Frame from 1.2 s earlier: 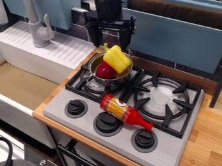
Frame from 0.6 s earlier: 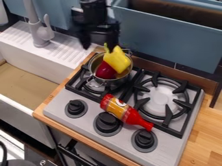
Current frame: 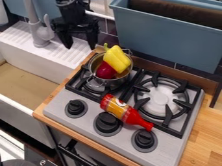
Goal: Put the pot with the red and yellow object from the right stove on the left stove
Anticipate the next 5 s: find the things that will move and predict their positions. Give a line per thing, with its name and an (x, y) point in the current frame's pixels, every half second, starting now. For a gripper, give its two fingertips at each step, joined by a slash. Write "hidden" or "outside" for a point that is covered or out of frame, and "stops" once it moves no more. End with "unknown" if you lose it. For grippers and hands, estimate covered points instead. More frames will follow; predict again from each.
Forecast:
silver pot: (110, 70) (110, 70) (110, 70) (113, 69) (115, 69) (116, 69) (116, 71) (120, 73) (130, 76) (139, 79) (144, 81)
yellow bell pepper: (117, 59) (117, 59) (117, 59) (119, 59) (122, 58) (123, 58) (122, 59) (126, 62) (138, 65) (147, 69) (153, 71)
dark red toy vegetable: (106, 71) (106, 71) (106, 71) (109, 71) (110, 71) (111, 71) (110, 72) (112, 73) (123, 76) (133, 80) (138, 83)
black robot gripper: (69, 49)/(93, 49) (70, 56)/(94, 57) (74, 60)/(97, 61) (77, 67)/(98, 70) (83, 70)/(98, 73) (90, 71)/(97, 72) (92, 72)/(97, 73) (96, 72)/(100, 73) (106, 73)/(110, 75) (114, 76)/(120, 78) (117, 77)/(126, 80)

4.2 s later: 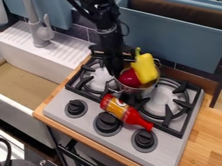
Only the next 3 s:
silver pot: (136, 78) (141, 80) (146, 82) (151, 83) stops
yellow bell pepper: (144, 68) (150, 70) (155, 72) (159, 73) stops
dark red toy vegetable: (130, 78) (135, 81) (140, 84) (145, 86) stops
black robot gripper: (112, 75)/(117, 77) (115, 76)/(122, 79) (118, 78)/(128, 80) (119, 79)/(133, 82) (109, 74)/(133, 78) (104, 64)/(129, 66) (101, 57)/(127, 60)

